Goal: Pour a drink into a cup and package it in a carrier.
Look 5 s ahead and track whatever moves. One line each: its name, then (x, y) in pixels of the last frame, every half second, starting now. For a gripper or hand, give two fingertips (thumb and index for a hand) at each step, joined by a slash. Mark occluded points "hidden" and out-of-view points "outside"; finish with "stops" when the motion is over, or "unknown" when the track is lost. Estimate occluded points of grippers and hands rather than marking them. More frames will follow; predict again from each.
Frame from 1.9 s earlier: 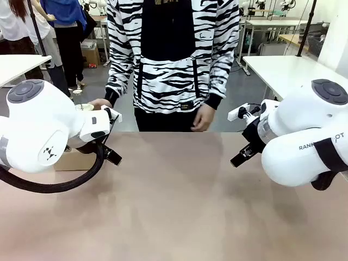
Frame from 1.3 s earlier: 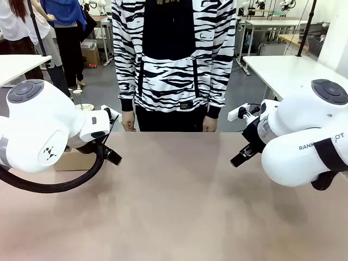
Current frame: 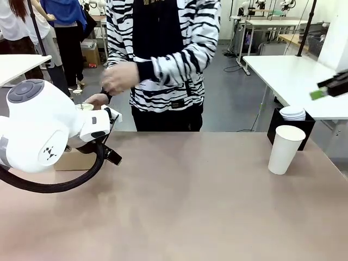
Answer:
white paper cup: (285, 149) (285, 149) (285, 149) (285, 149) (285, 149) (285, 149) (285, 149) (282, 149) (282, 150) (280, 143) (249, 134)
glass French press: (89, 125) (89, 125) (89, 125) hidden hidden hidden hidden (99, 123) (118, 90) (139, 69) (136, 74)
hand on the left: (85, 102)/(89, 109) (85, 103)/(90, 111) (89, 104)/(92, 111) (90, 105)/(92, 112) outside outside (90, 105)/(92, 113) (99, 103)/(100, 113) (113, 68)/(111, 77) (129, 50)/(128, 61) (126, 54)/(125, 66)
hand on the right: (104, 79)/(102, 86) (75, 94)/(66, 90) (74, 101)/(63, 96) (77, 106)/(66, 102) (78, 109)/(67, 105) (78, 109)/(66, 105) (77, 107)/(64, 103) (89, 105)/(76, 105) (113, 68)/(101, 67) (140, 44)/(126, 41) (139, 49)/(123, 47)
robot's right gripper: (318, 88)/(310, 96) (321, 107)/(321, 118) (324, 109)/(326, 120) (325, 131)/(330, 142) (306, 142)/(309, 152) (295, 141)/(298, 153) (284, 143)/(287, 154) (277, 143)/(279, 154) (276, 144)/(278, 153) (274, 136)/(276, 145) (232, 114)/(230, 121)

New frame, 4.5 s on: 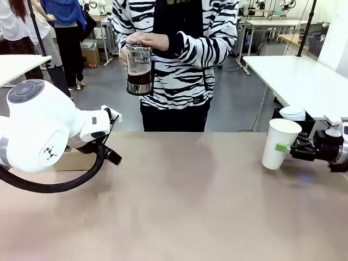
white paper cup: (280, 143) (249, 134) (218, 125) (206, 121) stops
glass French press: (139, 69) (136, 74) (134, 79) (148, 83) (173, 86) (180, 90) (182, 94) stops
hand on the left: (129, 50)/(128, 61) (126, 54)/(125, 66) (123, 58)/(122, 70) (138, 62)/(137, 74) (167, 67)/(164, 77) (179, 70)/(174, 80) (187, 73)/(180, 82) (191, 73)/(185, 82) (194, 72)/(187, 80) (196, 71)/(190, 79) (189, 73)/(183, 82)
hand on the right: (140, 44)/(126, 41) (139, 49)/(123, 47) (137, 54)/(121, 53) (152, 58)/(138, 56) (178, 61)/(170, 57) (186, 64)/(185, 66) (190, 67)/(197, 77) (192, 69)/(202, 82) (192, 70)/(204, 82) (194, 70)/(205, 82) (191, 66)/(201, 79)
robot's right gripper: (274, 136)/(276, 145) (232, 114)/(230, 121) (207, 116)/(203, 122) (204, 116)/(200, 122) stops

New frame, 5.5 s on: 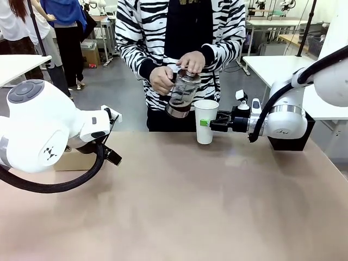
glass French press: (183, 94) (141, 100) (102, 119) (91, 125) stops
white plastic lid: hidden hidden hidden hidden hidden hidden hidden hidden (218, 75) (210, 94) (206, 105)
hand on the left: (172, 76)/(172, 86) (137, 82)/(136, 93) (105, 99)/(106, 108) (98, 105)/(99, 113) (118, 115)/(117, 123) (143, 127)/(140, 134) (162, 130)/(158, 136) (177, 118)/(176, 125) (190, 130)/(194, 139) (196, 136)/(201, 144) (198, 137)/(202, 145)
hand on the right: (177, 64)/(182, 68) (143, 75)/(130, 80) (108, 98)/(92, 96) (101, 104)/(86, 102) (155, 103)/(149, 102) (222, 102)/(227, 102) (282, 107)/(292, 112) (299, 95)/(310, 102) (228, 75)/(235, 84) (197, 90)/(204, 100) (192, 101)/(197, 111)

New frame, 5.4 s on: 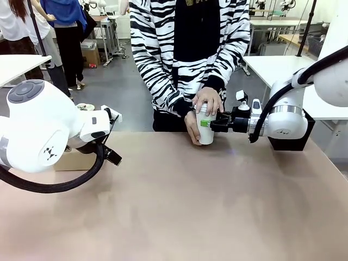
white paper cup: (206, 122) (206, 122) (206, 122) (206, 122) (208, 116) (224, 94) (244, 74) (251, 71) (256, 70) stops
glass French press: (90, 125) (90, 125) (90, 125) (90, 125) (92, 125) (122, 121) (166, 116) hidden hidden hidden (300, 45)
white plastic lid: (207, 105) (207, 105) (207, 105) (207, 105) (210, 98) (227, 70) (250, 43) (257, 39) (263, 35) stops
hand on the left: (198, 138)/(202, 145) (181, 127)/(184, 133) (151, 128)/(150, 133) (125, 123)/(119, 126) (106, 110)/(102, 114) (124, 99)/(123, 107) (163, 93)/(158, 101) outside outside outside (291, 37)/(293, 45)
hand on the right: (193, 103)/(197, 113) (210, 94)/(217, 99) (212, 111)/(216, 117) (212, 121)/(215, 127) (215, 121)/(216, 127) (222, 117)/(221, 122) (225, 108)/(223, 113) outside outside outside outside
robot's left gripper: (119, 163)/(101, 151) (119, 163)/(101, 151) (119, 163)/(101, 151) (119, 163)/(101, 151) (119, 163)/(101, 151) (119, 163)/(101, 151) (119, 163)/(101, 151) (119, 163)/(101, 151) (119, 163)/(101, 151) (111, 142)/(91, 130) (81, 99)/(55, 93)
robot's right gripper: (204, 117)/(201, 123) (204, 117)/(201, 123) (204, 117)/(201, 123) (204, 117)/(201, 123) (204, 116)/(201, 122) (220, 85)/(218, 91) (245, 60)/(247, 66) (248, 61)/(253, 67) stops

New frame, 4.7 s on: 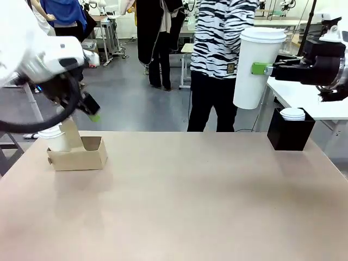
cardboard cup carrier: (77, 150) (77, 150) (77, 150) (77, 150) (76, 150) (75, 150) (82, 138) (132, 161) (152, 175) (155, 176) (158, 177)
white paper cup with lid: (58, 142) (58, 142) (58, 142) (58, 142) (58, 142) (57, 141) (60, 128) (113, 152) (136, 169) (139, 169) (142, 168)
hand on the left: outside (291, 37)/(293, 45) (294, 38)/(297, 45) (300, 48)/(301, 54) outside outside (211, 74)/(208, 79) (196, 76)/(194, 80) (169, 72)/(166, 77) outside outside
hand on the right: outside outside outside outside outside outside outside (232, 72)/(232, 76) (213, 75)/(212, 79) (209, 84)/(209, 88) (207, 92)/(206, 96)
robot's left gripper: (99, 123)/(77, 113) (75, 99)/(49, 95) (77, 114)/(57, 112) (72, 115)/(66, 115) (68, 118)/(65, 117) (67, 118)/(66, 118) (73, 102)/(73, 102) (126, 124)/(125, 124) (159, 149)/(159, 149) (173, 148)/(150, 146) (173, 146)/(143, 142)

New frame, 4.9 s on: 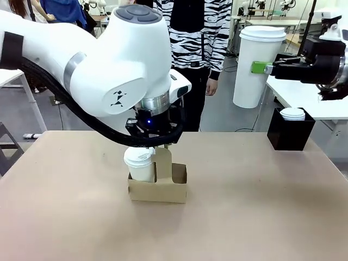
white paper cup: (256, 69) (252, 72) (247, 76) (217, 92) (189, 103) (186, 110) (181, 132) (175, 154) (174, 163) (176, 168) (176, 170)
white plastic lid: (263, 34) (258, 37) (254, 41) (219, 60) (189, 75) (186, 83) (181, 107) (175, 131) (174, 142) (176, 152) (177, 154)
hand on the left: outside outside outside (149, 109)/(148, 114) (157, 120)/(157, 125) (144, 129)/(141, 134) (149, 129)/(145, 135) (153, 129)/(150, 135) (158, 129)/(154, 135) stops
hand on the right: (207, 91)/(207, 95) (205, 97)/(204, 101) (203, 103)/(202, 107) outside (213, 117)/(212, 122) (209, 121)/(207, 125) outside outside (223, 124)/(225, 130) (222, 124)/(223, 130) (220, 123)/(221, 130)
robot's left gripper: (174, 147)/(147, 144) (156, 134)/(125, 127) (102, 123)/(75, 109) (36, 142)/(27, 121) (16, 141)/(16, 117) (18, 135)/(17, 111) (22, 125)/(21, 98) (19, 127)/(18, 101) stops
robot's right gripper: (248, 60)/(252, 66) (248, 60)/(252, 66) (248, 60)/(252, 66) (213, 83)/(218, 90) (181, 95)/(188, 107) (177, 103)/(185, 114) (167, 125)/(178, 138) (164, 147)/(176, 159) (164, 156)/(177, 168) (167, 162)/(182, 176) (174, 154)/(189, 169)

